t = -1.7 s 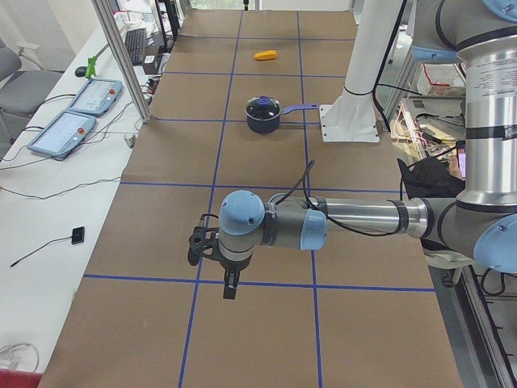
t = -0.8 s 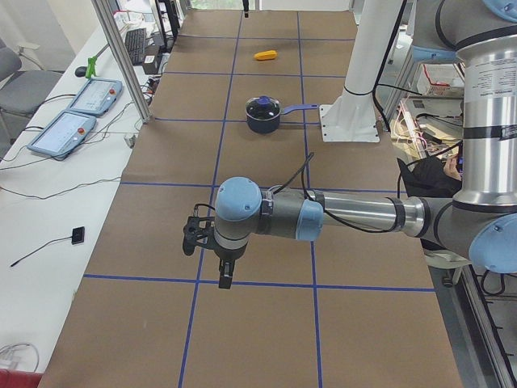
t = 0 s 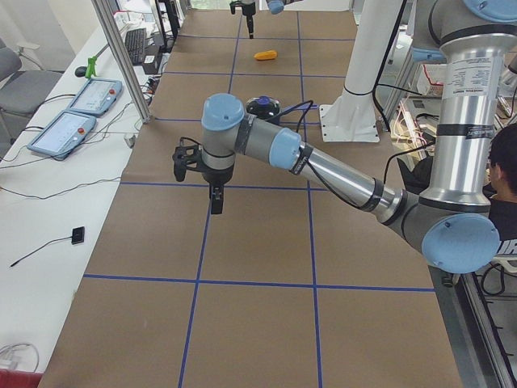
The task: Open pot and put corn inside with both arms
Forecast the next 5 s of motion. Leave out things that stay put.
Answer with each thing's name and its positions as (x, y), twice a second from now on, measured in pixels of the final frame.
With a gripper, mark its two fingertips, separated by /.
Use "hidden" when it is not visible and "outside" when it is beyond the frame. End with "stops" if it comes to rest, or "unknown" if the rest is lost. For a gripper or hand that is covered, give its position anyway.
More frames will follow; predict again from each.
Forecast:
robot's left gripper: (214, 213)/(214, 187) (220, 169)/(217, 147) (226, 142)/(221, 123) (232, 126)/(226, 109) (234, 121)/(227, 105) (233, 119)/(226, 104) (233, 115)/(227, 100) (238, 109)/(232, 94) (246, 101)/(241, 88) (249, 102)/(246, 90) (251, 107)/(250, 95)
robot's right gripper: (252, 40)/(251, 33) (260, 50)/(258, 43) (263, 54)/(260, 47) (265, 57)/(263, 49) (266, 57)/(264, 51) (266, 57)/(265, 54) (265, 57)/(264, 54) (254, 50)/(253, 48) (246, 49)/(246, 46) stops

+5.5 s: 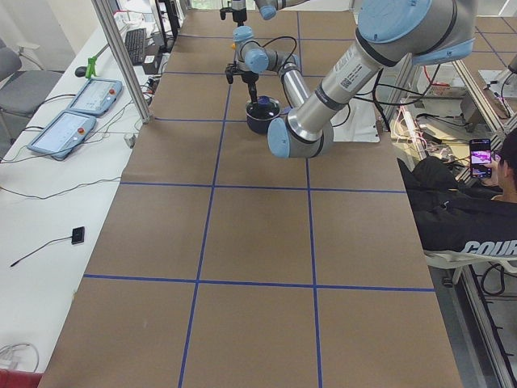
glass pot lid with blue knob: (263, 107) (263, 107) (263, 107) (263, 107) (263, 107) (263, 107) (263, 107) (267, 110) (271, 114) (269, 135) (260, 157)
yellow corn cob: (243, 46) (243, 46) (243, 46) (243, 47) (242, 47) (242, 47) (242, 47) (239, 48) (235, 48) (234, 59) (243, 73)
robot's left gripper: (255, 107)/(254, 95) (257, 108)/(255, 97) (258, 110)/(256, 98) (261, 109)/(259, 98) (263, 109)/(260, 98) (263, 110)/(261, 100) (263, 109)/(261, 101) (266, 104)/(265, 95) (271, 118)/(270, 108) (267, 138)/(268, 127) (255, 165)/(258, 154)
robot's right gripper: (243, 48)/(243, 45) (243, 48)/(243, 46) (243, 49)/(243, 46) (243, 49)/(243, 46) (243, 49)/(243, 47) (242, 49)/(242, 47) (242, 50)/(242, 47) (239, 50)/(240, 47) (234, 51)/(234, 49) (233, 62)/(234, 59) (237, 74)/(238, 71)

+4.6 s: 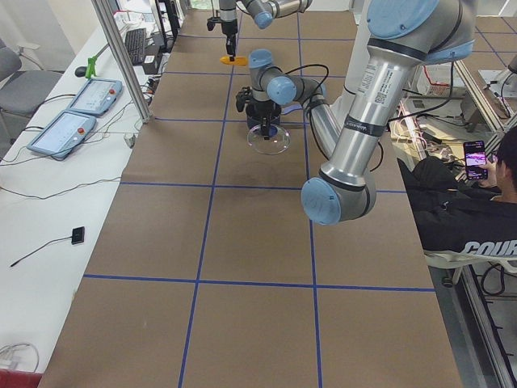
glass pot lid with blue knob: (268, 138) (258, 160) (248, 182) (245, 191) (246, 191) (247, 194) (249, 198) (249, 203) (247, 209) stops
yellow corn cob: (234, 61) (244, 75) (254, 89) (259, 98) (262, 104) (263, 110) (263, 116) (263, 120) stops
robot's left gripper: (266, 141)/(267, 131) (253, 169)/(256, 158) (241, 191)/(245, 179) (240, 194)/(244, 181) (242, 193)/(247, 180) (243, 194)/(248, 181) (244, 198)/(249, 186) (245, 206)/(250, 193) (242, 212)/(247, 199) (241, 213)/(246, 200) (240, 216)/(245, 203)
robot's right gripper: (233, 63)/(234, 60) (238, 76)/(240, 73) (251, 91)/(252, 87) (262, 103)/(262, 98) (264, 107)/(264, 103) (261, 108)/(262, 103) (254, 104)/(255, 94) (239, 85)/(240, 76) (227, 52)/(226, 46) (227, 28)/(225, 23) (232, 16)/(230, 10)

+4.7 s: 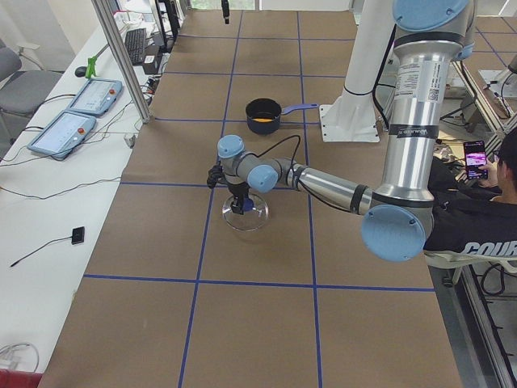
robot's left gripper: (241, 214)/(246, 201) (240, 217)/(245, 205) (241, 220)/(245, 207) (239, 219)/(243, 206) (238, 220)/(243, 206) (237, 220)/(243, 205) (224, 222)/(230, 202) (207, 242)/(217, 219) (202, 263)/(214, 237) (204, 279)/(216, 252) (207, 284)/(218, 256)
robot's right gripper: (228, 22)/(227, 17) (234, 14)/(233, 9) (237, 15)/(237, 9) stops

